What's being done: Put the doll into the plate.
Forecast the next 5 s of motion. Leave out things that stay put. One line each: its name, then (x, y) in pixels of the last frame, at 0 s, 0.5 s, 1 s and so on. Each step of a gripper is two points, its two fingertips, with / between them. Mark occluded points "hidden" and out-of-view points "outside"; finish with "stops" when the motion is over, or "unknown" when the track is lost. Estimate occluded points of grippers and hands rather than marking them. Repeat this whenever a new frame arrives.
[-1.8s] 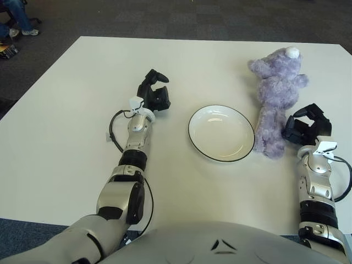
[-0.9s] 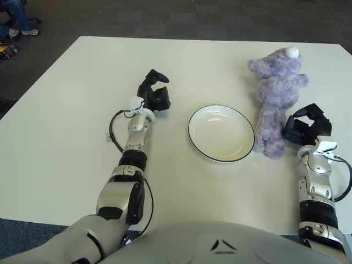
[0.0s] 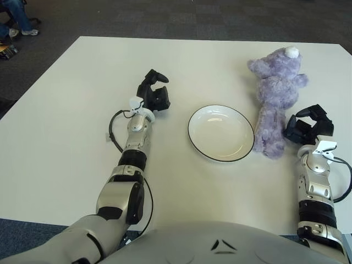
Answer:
right gripper: (293, 116)/(296, 116) (295, 112)/(298, 113) (296, 109)/(299, 111) (297, 112)/(310, 109) (298, 115)/(320, 107) (300, 115)/(330, 104) (300, 112)/(332, 98) (301, 111)/(332, 90) (304, 110)/(333, 80) (308, 110)/(338, 71) (314, 112)/(347, 63)

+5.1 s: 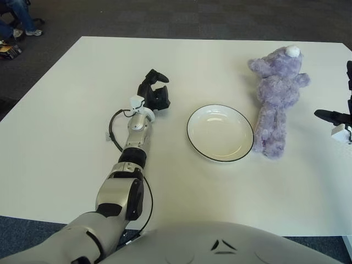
right gripper: (315, 113)/(349, 62) (321, 115)/(345, 55) (325, 114)/(326, 56) (315, 113)/(306, 58) (305, 116)/(294, 67) (300, 111)/(287, 65) (296, 107)/(277, 65) (295, 106)/(269, 65) (296, 107)/(266, 67) (294, 110)/(264, 71) (290, 111)/(260, 73)

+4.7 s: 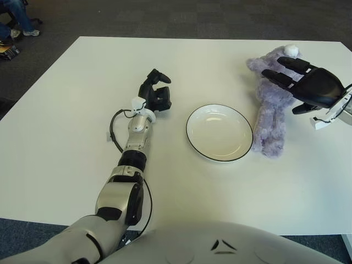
purple plush rabbit doll: (276, 98) (276, 98) (276, 98) (275, 97) (274, 96) (273, 95) (274, 96) (276, 96) (278, 101) (281, 103) (282, 103)
right gripper: (293, 111)/(262, 72) (288, 111)/(258, 74) (284, 112)/(254, 75) (281, 111)/(251, 75) (278, 109)/(250, 72) (278, 106)/(254, 71) (279, 104)/(256, 75) (280, 102)/(259, 79) (278, 106)/(262, 82) (279, 107)/(265, 84) (280, 107)/(268, 83)

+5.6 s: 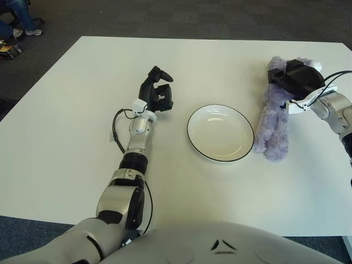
purple plush rabbit doll: (284, 102) (286, 100) (287, 97) (290, 88) (297, 81) (297, 70) (295, 61) (291, 57) (282, 63) (272, 73) (266, 85)
right gripper: (281, 107)/(271, 82) (282, 104)/(274, 80) (284, 102)/(277, 76) (290, 95)/(283, 68) (299, 89)/(293, 60) (303, 82)/(298, 51) (303, 76)/(301, 42) (302, 73)/(300, 37) (297, 78)/(292, 40) (291, 83)/(281, 45) (283, 92)/(271, 55)

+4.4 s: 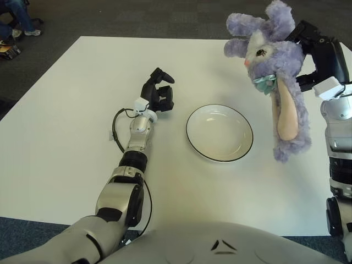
purple plush rabbit doll: (273, 70) (267, 82) (261, 94) (256, 106) (255, 116) (252, 125) (249, 127) (246, 128) (244, 129) (241, 133) (236, 133)
right gripper: (293, 81)/(283, 43) (285, 90)/(273, 53) (277, 99)/(263, 62) (269, 107)/(253, 71) (268, 112)/(247, 80) (262, 119)/(241, 87) (259, 121)/(238, 90) (257, 123)/(236, 92) (255, 124)/(234, 94) (254, 128)/(233, 97) (252, 130)/(232, 96)

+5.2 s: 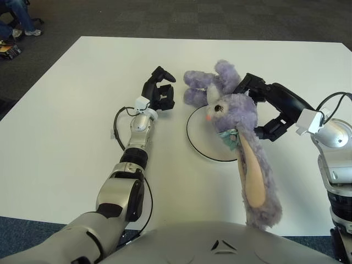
purple plush rabbit doll: (234, 132) (232, 137) (231, 139) (230, 140) stops
right gripper: (251, 131)/(232, 95) (250, 140)/(227, 98) (260, 138)/(234, 91) (270, 136)/(241, 84) (288, 117)/(258, 64) (302, 107)/(268, 53) (304, 108)/(268, 53) (288, 92)/(273, 56) (275, 85)/(275, 64) (273, 90)/(273, 74) (270, 95)/(272, 85)

